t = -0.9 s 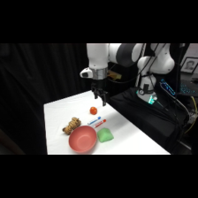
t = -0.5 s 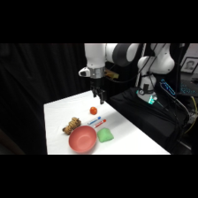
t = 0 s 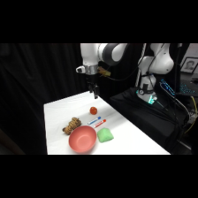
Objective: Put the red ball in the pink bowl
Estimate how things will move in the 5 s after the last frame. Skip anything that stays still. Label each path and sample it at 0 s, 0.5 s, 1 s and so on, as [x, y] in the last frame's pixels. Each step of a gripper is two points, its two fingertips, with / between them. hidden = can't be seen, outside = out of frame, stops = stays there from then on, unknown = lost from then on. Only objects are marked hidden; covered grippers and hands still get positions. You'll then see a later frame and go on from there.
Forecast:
red ball: [93, 111] [93, 111] [93, 111] [93, 111] [93, 111] [93, 111] [94, 107] [94, 100] [92, 101] [89, 107] [86, 120]
gripper: [91, 92]/[95, 98] [91, 96]/[94, 102] [91, 100]/[93, 106] [93, 103]/[94, 109] [92, 105]/[94, 111] [92, 107]/[92, 111] [94, 108]/[94, 108] [93, 99]/[94, 100] [91, 100]/[91, 100] [88, 106]/[89, 107] [83, 119]/[84, 119]

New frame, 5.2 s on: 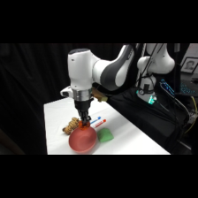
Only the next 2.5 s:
red ball: [84, 125] [87, 133] [85, 134] [82, 136] stops
gripper: [83, 123]/[84, 124] [85, 131]/[86, 132] [82, 131]/[85, 137] [82, 125]/[87, 137] [83, 116]/[89, 127] [82, 106]/[90, 117]

